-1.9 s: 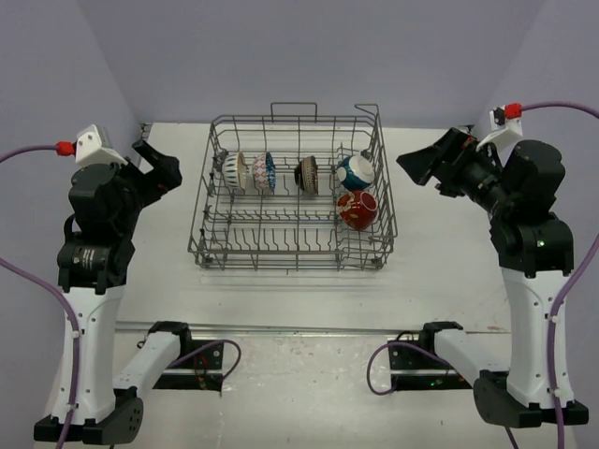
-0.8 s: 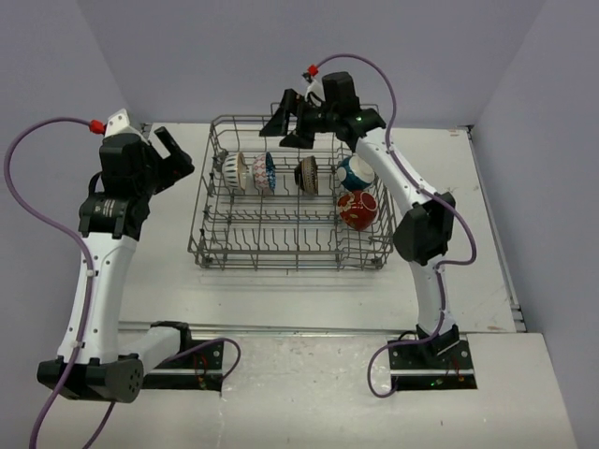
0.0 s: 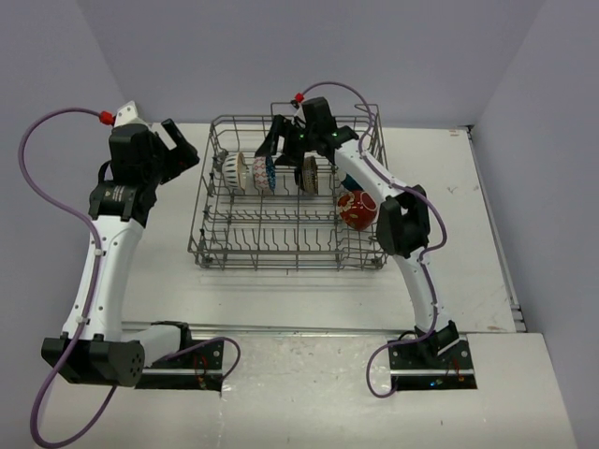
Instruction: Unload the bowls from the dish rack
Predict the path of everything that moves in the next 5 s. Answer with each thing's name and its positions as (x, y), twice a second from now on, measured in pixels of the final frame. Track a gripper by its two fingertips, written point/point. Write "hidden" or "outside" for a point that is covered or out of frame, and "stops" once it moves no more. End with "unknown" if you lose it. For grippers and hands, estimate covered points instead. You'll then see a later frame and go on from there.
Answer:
robot's left gripper: (164, 166)/(194, 149) (164, 165)/(194, 148) (163, 164)/(193, 147) (161, 163)/(192, 146) (163, 167)/(193, 150) (164, 175)/(193, 159) (153, 190)/(183, 172) (162, 203)/(190, 186) (165, 209)/(193, 192) stops
robot's right gripper: (256, 155)/(274, 163) (253, 159)/(268, 165) (251, 154)/(265, 159) (255, 167)/(270, 172) (257, 167)/(280, 173) (254, 160)/(278, 167) (245, 156)/(266, 164) (246, 161)/(265, 168) (250, 164)/(263, 169) (251, 165)/(261, 169) (255, 165)/(257, 166)

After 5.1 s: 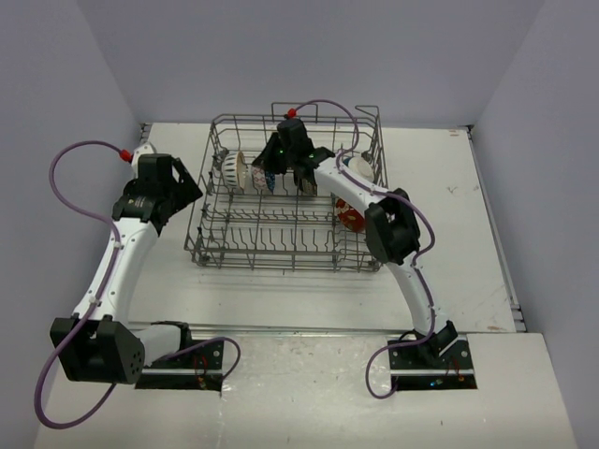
red-patterned bowl with blue interior: (263, 172) (264, 173) (264, 174) (266, 174) (266, 170) (265, 160) (280, 143) (325, 140) (440, 157) (455, 209) (463, 221)
robot's left gripper: (166, 208)/(194, 191) (167, 208)/(195, 192) (169, 211)/(197, 195) (170, 211)/(197, 195) (170, 211)/(197, 195) (169, 210)/(196, 194) (165, 197)/(193, 181) (159, 191)/(187, 174) (160, 191)/(189, 174) (160, 191)/(189, 175) (165, 191)/(194, 177)
robot's right gripper: (255, 164)/(257, 165) (260, 166)/(262, 167) (263, 162)/(264, 163) (261, 161)/(262, 163) (265, 156)/(266, 157) (265, 146)/(265, 147) (271, 130)/(272, 130) (313, 127)/(314, 127) (424, 147)/(425, 147) (442, 203)/(443, 203) (448, 221)/(449, 222)

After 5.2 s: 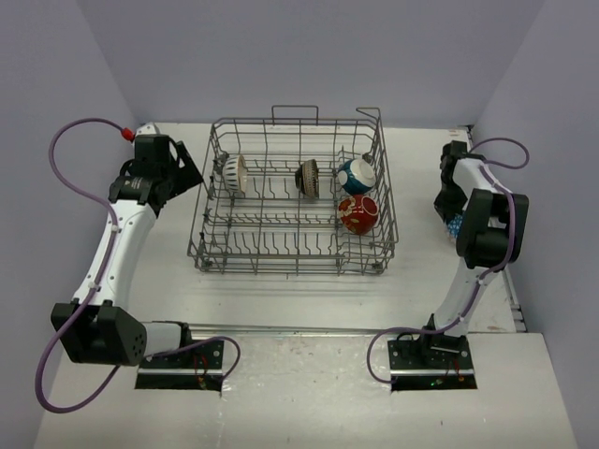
robot's left gripper: (167, 191)/(196, 176) (168, 189)/(197, 175) (166, 193)/(195, 178) (163, 194)/(192, 178) (164, 202)/(192, 186) (166, 209)/(194, 193) stops
robot's right gripper: (448, 222)/(449, 222) (447, 204)/(463, 213) (348, 70)/(365, 76) (247, 152)/(262, 161) (224, 168)/(238, 173) (267, 169)/(288, 172) (293, 156)/(314, 160) (300, 166)/(320, 170) (297, 169)/(311, 172) (298, 172)/(309, 176) (300, 175)/(305, 177)

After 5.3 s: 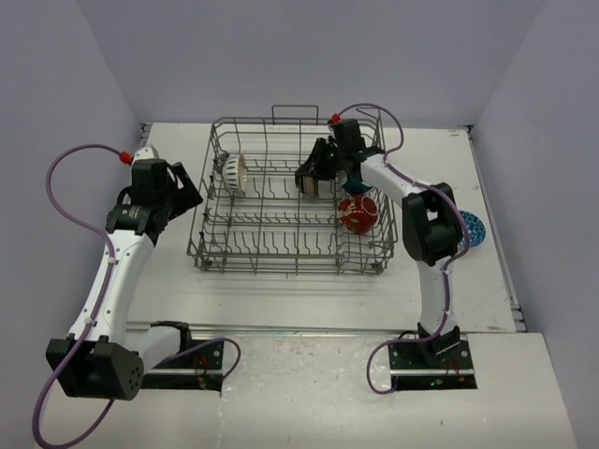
grey wire dish rack: (294, 195) (296, 196) (301, 198) (304, 199) stops
dark brown bowl with tan interior: (308, 179) (310, 179) (315, 179) (315, 171) (313, 165) (329, 160) (377, 148) (417, 151) (440, 183) (463, 216) (464, 222)
teal and white bowl: (357, 177) (359, 179) (365, 180) stops
red floral bowl: (358, 214) (360, 216) (365, 218) (368, 219) stops
robot's right gripper: (301, 173)/(305, 175) (303, 171)/(306, 173) (311, 169)/(314, 171) (313, 163)/(314, 166) (308, 150)/(308, 152) (313, 148)/(313, 149) (332, 131)/(332, 132) (425, 136)/(427, 137) (449, 180)/(450, 181) (451, 214)/(452, 215) (449, 220)/(450, 220)

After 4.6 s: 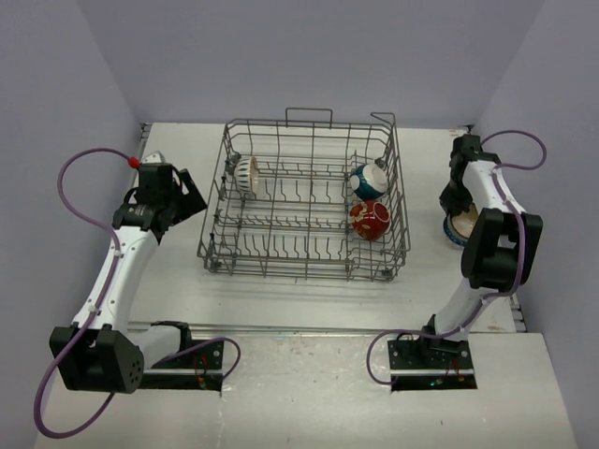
robot's left gripper: (173, 217)/(201, 203) (174, 216)/(201, 203) (174, 217)/(202, 204) (172, 216)/(200, 203) (169, 217)/(198, 203) (184, 214)/(204, 205) (182, 207)/(205, 198) (186, 201)/(210, 193) (204, 212)/(211, 210) (214, 213)/(214, 213) (212, 223)/(212, 223)
robot's right gripper: (451, 215)/(453, 216) (449, 219)/(450, 220) (448, 208)/(461, 215) (386, 133)/(407, 142) (260, 130)/(278, 134) (243, 152)/(260, 156) (242, 153)/(259, 158) (242, 156)/(259, 163) (240, 165)/(258, 172) (236, 152)/(255, 159) (233, 164)/(253, 171)

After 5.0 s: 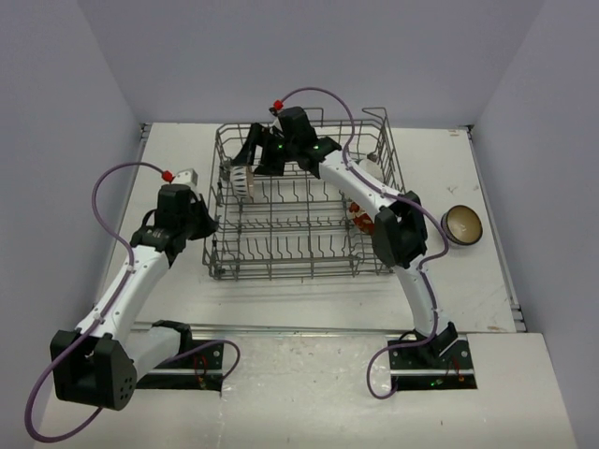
robot's right gripper: (233, 164)/(253, 171) (233, 173)/(251, 179) (226, 166)/(240, 172) (226, 171)/(238, 176) (229, 176)/(235, 179) (230, 179)/(232, 180) (239, 179)/(240, 180) (245, 173)/(245, 173) (235, 163)/(240, 165) (233, 182)/(241, 183) (234, 166)/(248, 167)

